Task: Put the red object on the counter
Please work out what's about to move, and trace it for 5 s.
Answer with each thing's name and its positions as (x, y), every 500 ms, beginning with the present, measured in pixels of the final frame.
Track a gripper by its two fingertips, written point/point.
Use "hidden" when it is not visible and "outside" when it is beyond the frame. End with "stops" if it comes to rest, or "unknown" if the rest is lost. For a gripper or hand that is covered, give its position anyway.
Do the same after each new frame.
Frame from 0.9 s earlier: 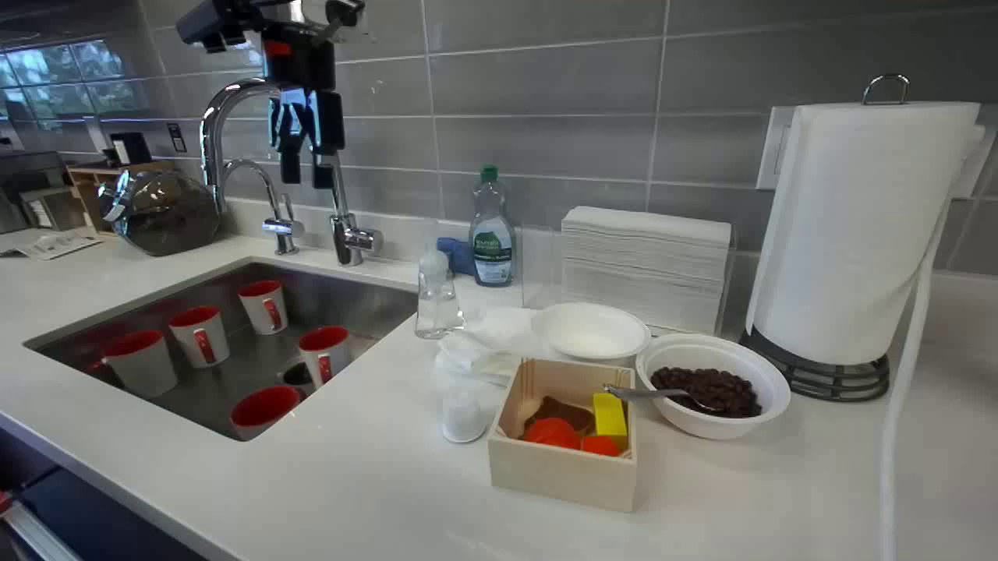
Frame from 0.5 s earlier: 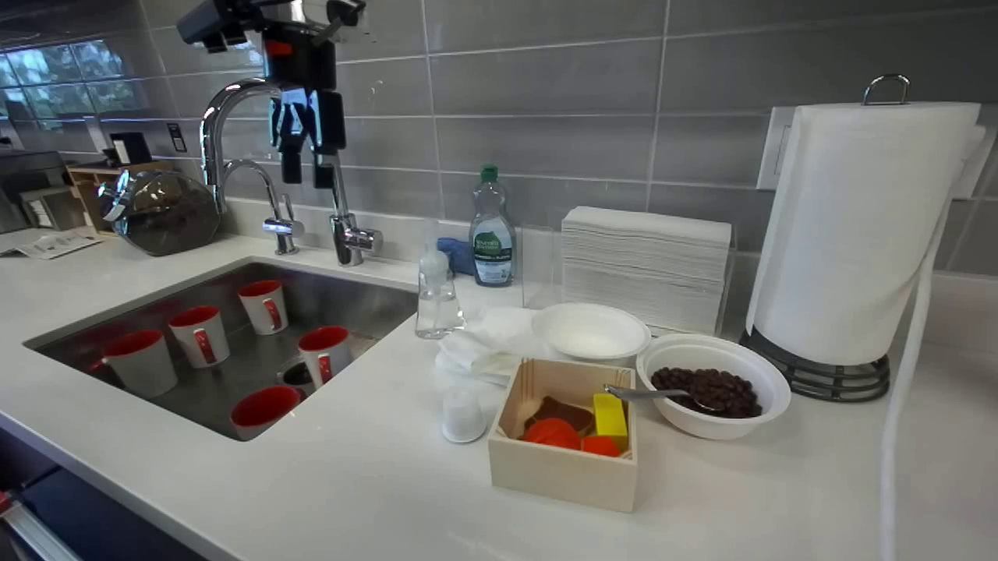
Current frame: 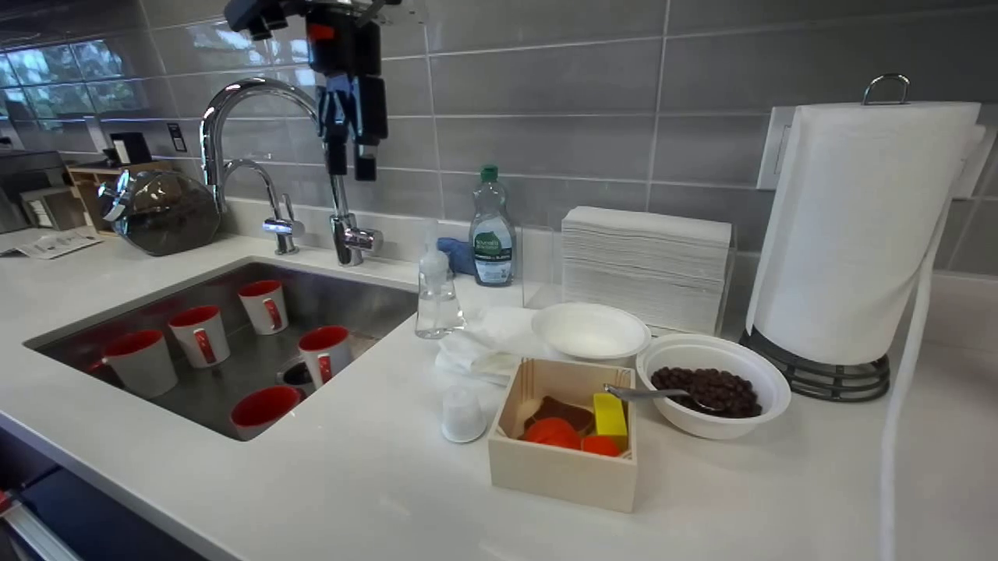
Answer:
red toy tomato: (552, 443) (552, 443) (552, 443) (552, 443) (552, 443) (552, 443) (552, 443) (549, 443) (557, 425) (568, 398) (551, 350)
gripper: (368, 182)/(341, 177) (448, 173)/(424, 165) (524, 239)/(496, 213) (542, 333)/(513, 294) (577, 421)/(542, 370) (577, 446)/(545, 396) (566, 430)/(552, 409) (565, 443)/(548, 418) (557, 439)/(554, 433) (570, 414)/(568, 412) (564, 331)/(563, 329)

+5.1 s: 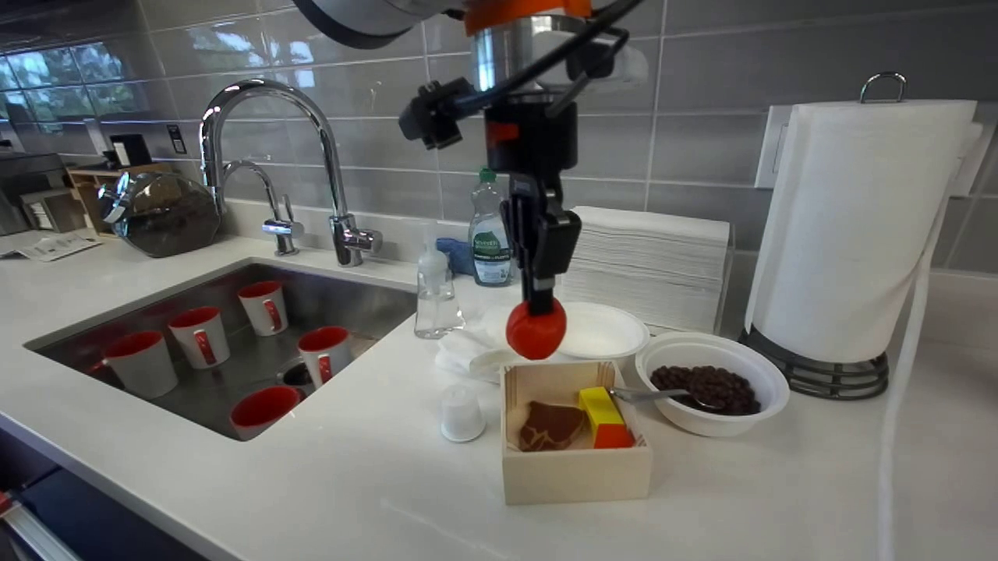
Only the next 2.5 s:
red toy tomato: (535, 329) (425, 328) (396, 323) (405, 349) (415, 373) (426, 390)
gripper: (542, 313)/(540, 312) (418, 321)/(417, 319) (399, 310)/(398, 308) (406, 337)/(405, 335) (415, 363)/(414, 361) (433, 340)/(413, 320)

